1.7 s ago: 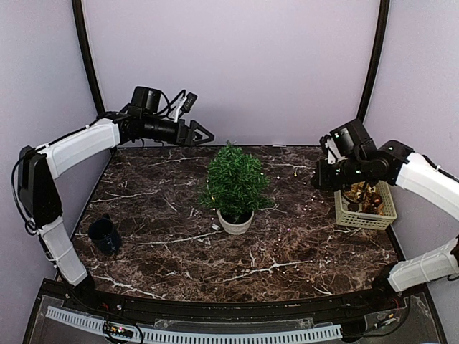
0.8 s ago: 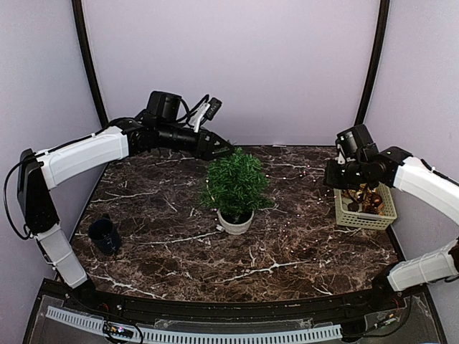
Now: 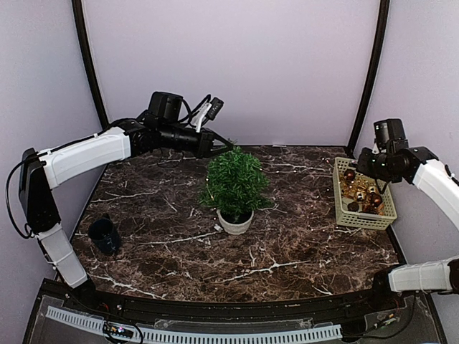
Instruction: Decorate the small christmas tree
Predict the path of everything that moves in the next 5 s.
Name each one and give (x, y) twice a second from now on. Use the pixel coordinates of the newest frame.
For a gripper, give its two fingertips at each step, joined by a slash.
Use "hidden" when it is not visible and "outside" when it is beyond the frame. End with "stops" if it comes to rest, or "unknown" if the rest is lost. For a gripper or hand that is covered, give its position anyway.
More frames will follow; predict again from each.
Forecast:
small potted green tree: (235, 188) (232, 186) (220, 186) (205, 184) stops
string of fairy lights: (284, 178) (283, 175) (280, 174) (273, 173) (271, 183) (270, 194) (265, 210) (256, 215) (251, 216) (246, 216) (242, 216)
robot's left gripper: (231, 147)/(231, 148) (228, 146)/(228, 147) (216, 145)/(216, 146) (199, 144)/(200, 145) (192, 143)/(193, 143) (195, 143)/(196, 143) (196, 143)/(196, 143) (189, 138)/(201, 145) (162, 113)/(179, 124) (216, 172)/(226, 187) (234, 189)/(240, 198)
robot's right gripper: (364, 165)/(364, 166) (372, 167)/(372, 167) (375, 177)/(376, 177) (379, 173)/(380, 173) (388, 174)/(388, 174) (363, 182)/(364, 182) (323, 201)/(324, 201) (297, 201)/(297, 201) (267, 194)/(268, 194) (255, 189)/(255, 189) (251, 191)/(251, 190)

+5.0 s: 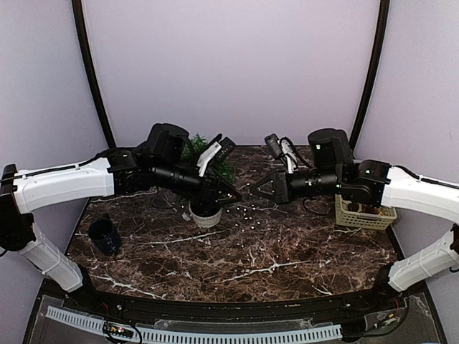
string of fairy lights: (242, 216) (237, 213) (231, 211) (229, 211) (229, 210) (230, 209) (231, 209) (232, 209) (227, 197) (221, 188) (220, 186)
robot's left gripper: (234, 190)/(241, 198) (239, 189)/(239, 189) (218, 180)/(218, 180) (209, 187)/(210, 187) (209, 190)/(209, 190) (208, 190)/(208, 190) (200, 198)/(200, 199) (191, 201)/(191, 202) (177, 182)/(178, 182) (165, 168)/(166, 168) (163, 158)/(164, 158)
robot's right gripper: (251, 190)/(251, 190) (248, 187)/(255, 185) (263, 218)/(280, 215) (249, 203)/(267, 202) (238, 192)/(254, 191) (232, 189)/(244, 188) (258, 181)/(258, 181) (290, 177)/(290, 177) (256, 148)/(257, 148) (251, 132)/(251, 131) (255, 122)/(256, 122)

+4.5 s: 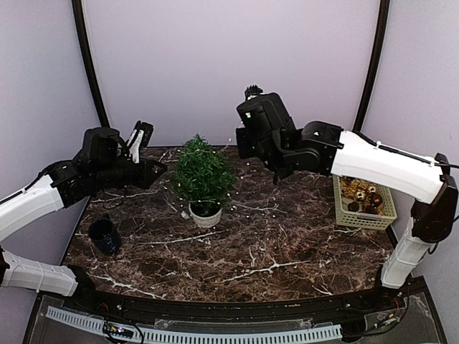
string of fairy lights: (221, 188) (219, 185) (218, 183) (217, 180) (216, 177) (216, 177) (222, 188) (229, 198) (228, 197) (228, 201) (228, 202)
robot's left gripper: (165, 167)/(166, 167) (163, 157)/(164, 157) (160, 155)/(161, 155) (168, 148)/(169, 148) (166, 141)/(167, 141) (167, 139)/(168, 139) (174, 151)/(175, 151) (181, 161)/(181, 161) (183, 159)/(184, 159) (181, 160)/(186, 160) (165, 155)/(177, 158)
robot's right gripper: (251, 131)/(251, 131) (255, 121)/(255, 121) (237, 126)/(237, 126) (241, 124)/(241, 124) (243, 116)/(243, 116) (248, 115)/(249, 115) (254, 141)/(254, 141) (258, 167)/(258, 166) (258, 162)/(258, 162) (253, 178)/(253, 178) (251, 181)/(251, 181)

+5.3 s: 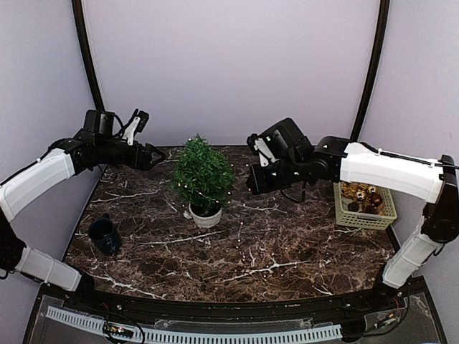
string of fairy lights: (227, 203) (219, 205) (214, 207) (213, 208) (203, 206) (195, 202) (192, 199) stops
robot's left gripper: (149, 152)/(165, 157) (176, 189)/(188, 199) (210, 237)/(222, 246) (219, 242)/(220, 242) (190, 225)/(191, 225) (171, 204)/(171, 205) (168, 199)/(169, 199) (173, 204)/(173, 204) (176, 203)/(176, 203) stops
robot's right gripper: (248, 184)/(248, 184) (230, 192)/(230, 192) (219, 188)/(219, 188) (221, 188)/(221, 188) (220, 189)/(221, 189) (207, 184)/(207, 184) (204, 175)/(204, 175) (204, 176)/(207, 176) (217, 180)/(235, 180) (209, 259)/(228, 249) (204, 271)/(215, 263)

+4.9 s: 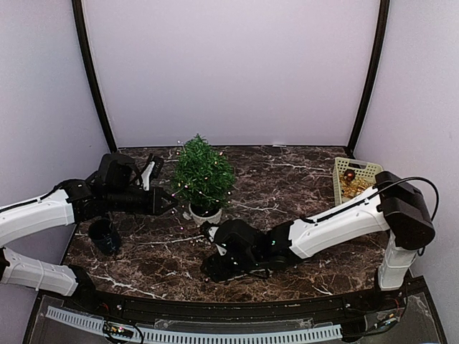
string of fairy lights: (193, 198) (198, 195) (202, 187) (204, 175) (207, 169) (210, 168) (214, 167) (215, 167) (216, 167) (209, 169) (198, 170)
robot's left gripper: (176, 202)/(177, 202) (176, 201)/(176, 201) (177, 200)/(178, 200) (176, 201)/(177, 201) (153, 186)/(172, 190) (164, 168)/(178, 179) (218, 153)/(230, 162) (237, 142)/(247, 152) (254, 158)/(254, 158) (235, 183)/(235, 184) (193, 181)/(193, 181)
robot's right gripper: (202, 270)/(218, 258) (219, 256)/(219, 256) (243, 178)/(243, 177) (214, 84)/(214, 84) (196, 73)/(196, 73) (219, 76)/(219, 76) (245, 70)/(246, 69) (248, 69)/(249, 69) (254, 69)/(255, 69) (239, 85)/(240, 85) (220, 95)/(221, 95)

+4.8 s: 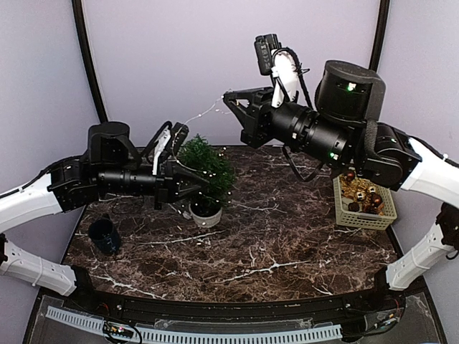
string of fairy lights: (200, 170) (194, 170) (188, 171) (190, 163) (199, 160) (207, 162) (212, 164) stops
robot's left gripper: (207, 184)/(207, 185) (163, 172)/(163, 172) (151, 159)/(151, 159) (163, 136)/(163, 136) (181, 131)/(181, 131) (198, 137)/(198, 137) (205, 138)/(207, 139) (196, 140)/(200, 141) (161, 128)/(175, 129) (160, 148)/(169, 148) (171, 169)/(176, 168)
robot's right gripper: (225, 97)/(225, 96) (208, 100)/(208, 100) (206, 105)/(206, 105) (225, 90)/(226, 90) (247, 88)/(247, 88) (267, 104)/(267, 104) (281, 103)/(281, 103) (287, 108)/(288, 108) (285, 112)/(285, 112) (282, 112)/(283, 112) (281, 113)/(281, 113)

